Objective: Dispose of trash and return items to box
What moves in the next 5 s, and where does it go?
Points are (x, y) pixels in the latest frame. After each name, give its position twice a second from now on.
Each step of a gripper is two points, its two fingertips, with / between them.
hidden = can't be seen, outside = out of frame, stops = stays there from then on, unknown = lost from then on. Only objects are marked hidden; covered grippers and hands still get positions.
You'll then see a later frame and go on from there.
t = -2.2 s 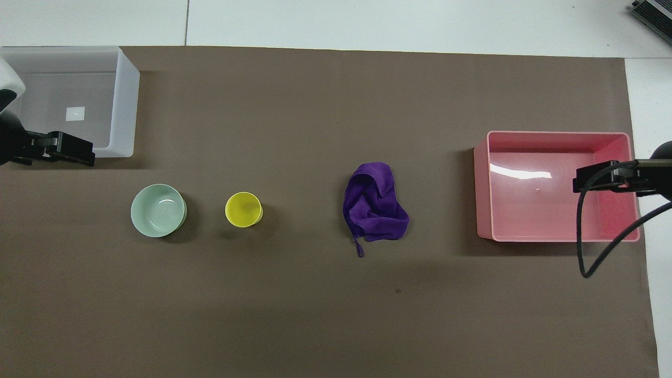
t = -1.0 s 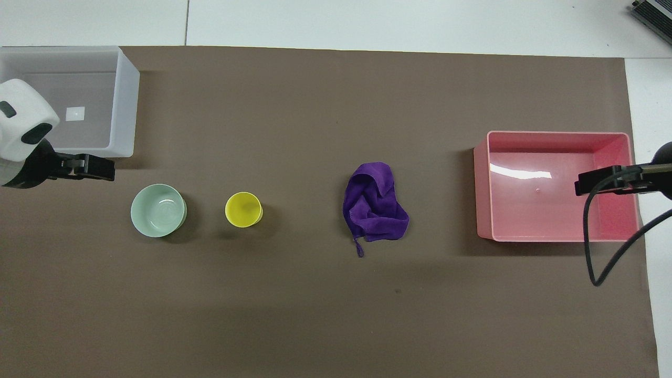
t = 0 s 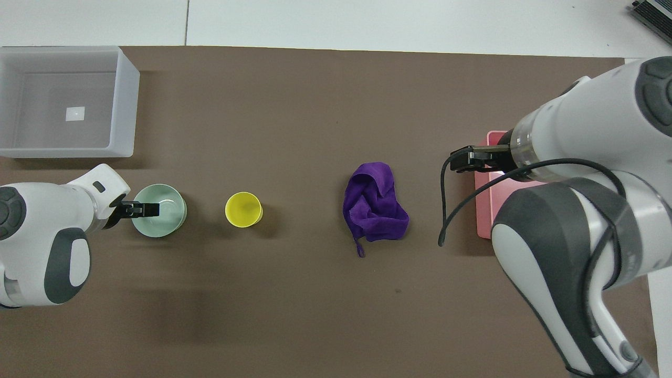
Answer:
pale green bowl: (159, 210) (159, 210) (157, 209) (154, 207) (98, 144) (75, 116) (57, 92) (60, 98) (65, 107) stops
purple cloth: (375, 205) (375, 205) (375, 205) (375, 205) (375, 205) (375, 204) (376, 204) (378, 203) (388, 201) (426, 195) (493, 182)
robot's left gripper: (154, 207)/(115, 207) (152, 214)/(116, 214) (138, 213)/(134, 213) (112, 190)/(111, 190) (70, 142)/(69, 142) (37, 103)/(36, 103) (32, 94)/(31, 94) (42, 108)/(41, 108) (52, 104)/(26, 108) (59, 85)/(17, 85) (116, 127)/(72, 121)
robot's right gripper: (511, 168)/(460, 167) (446, 179)/(401, 179) (400, 188)/(360, 190) (395, 195)/(358, 197) (392, 203)/(356, 206) (390, 205)/(359, 207) (377, 206)/(371, 206) (380, 210)/(379, 210) (400, 204)/(399, 204) (443, 198)/(442, 198) (510, 184)/(508, 184)

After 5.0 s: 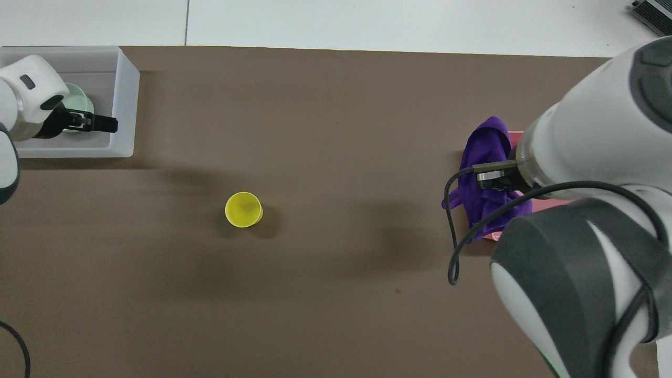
yellow cup: (244, 210) (244, 210) (244, 210) (244, 210) (225, 190) (175, 151) (117, 122) (71, 104) (37, 91) (45, 101) (56, 106)
purple cloth: (492, 182) (525, 174) (572, 172) (589, 171) (563, 177) (541, 186) stops
robot's left gripper: (115, 126)/(71, 120) (189, 168)/(147, 163) (238, 199)/(199, 193) (234, 207)/(214, 204) (227, 200)/(225, 200) (161, 151)/(159, 151) (89, 117)/(87, 117) (19, 95)/(17, 95) (19, 94)/(18, 94) (28, 104)/(26, 105) (39, 110)/(37, 111)
robot's right gripper: (508, 184)/(507, 184) (607, 172)/(606, 172) (639, 176)/(638, 176) (604, 172)/(604, 172) (558, 185)/(558, 185) (551, 188)/(540, 187) (575, 179)/(532, 174) (568, 179)/(521, 171) (639, 184)/(578, 174) (671, 193)/(610, 182) (662, 193)/(602, 183)

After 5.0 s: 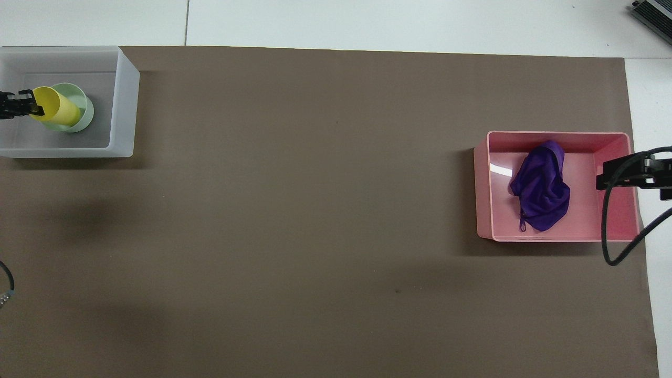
robot's left gripper: (39, 110)/(37, 111) (46, 106)/(26, 112) (48, 87)/(8, 94) (103, 109)/(59, 108) (149, 137)/(102, 134) (144, 151)/(92, 146) (126, 147)/(72, 142) (116, 152)/(61, 149) (110, 152)/(55, 148) (104, 153)/(47, 149) unknown
robot's right gripper: (662, 193)/(602, 183) (653, 195)/(592, 187) (654, 195)/(593, 187) (657, 195)/(595, 187) (657, 195)/(595, 187) (657, 195)/(595, 187) (656, 195)/(594, 188) (650, 197)/(590, 189) (646, 196)/(586, 189) (644, 196)/(584, 189) unknown

